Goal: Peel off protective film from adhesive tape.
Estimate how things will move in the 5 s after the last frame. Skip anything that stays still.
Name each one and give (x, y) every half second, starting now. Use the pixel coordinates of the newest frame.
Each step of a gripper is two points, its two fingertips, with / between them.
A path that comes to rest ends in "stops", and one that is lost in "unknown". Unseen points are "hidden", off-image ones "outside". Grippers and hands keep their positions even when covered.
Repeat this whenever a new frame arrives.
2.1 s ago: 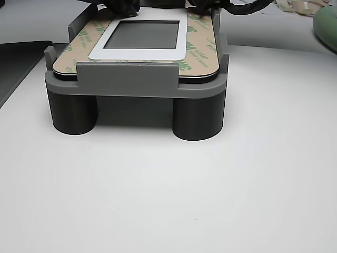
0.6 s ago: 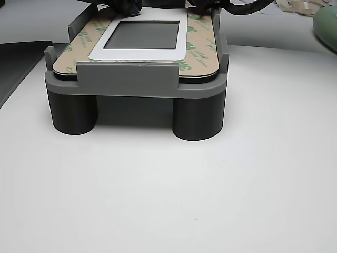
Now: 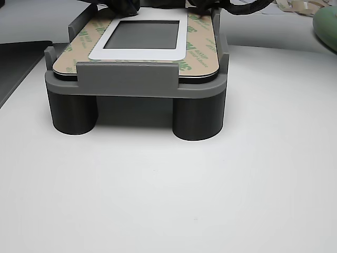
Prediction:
left gripper: (132, 15)/(126, 15) (132, 15)/(127, 15) (132, 15)/(127, 15) (133, 15)/(127, 15) (132, 15)/(127, 15) (131, 15)/(126, 15) (131, 15)/(125, 15) (130, 14)/(125, 14) (129, 14)/(124, 14) (129, 9)/(124, 9) (129, 7)/(124, 7)

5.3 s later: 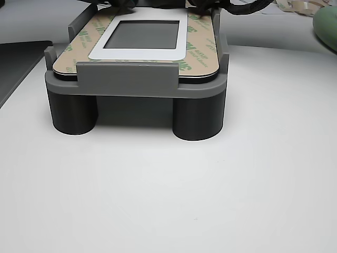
left gripper: (130, 8)/(124, 8) (128, 10)/(123, 10) (126, 11)/(120, 11) (122, 10)/(117, 10) (121, 11)/(116, 11) (123, 13)/(118, 13) (126, 16)/(120, 16) (127, 17)/(122, 17) outside outside outside

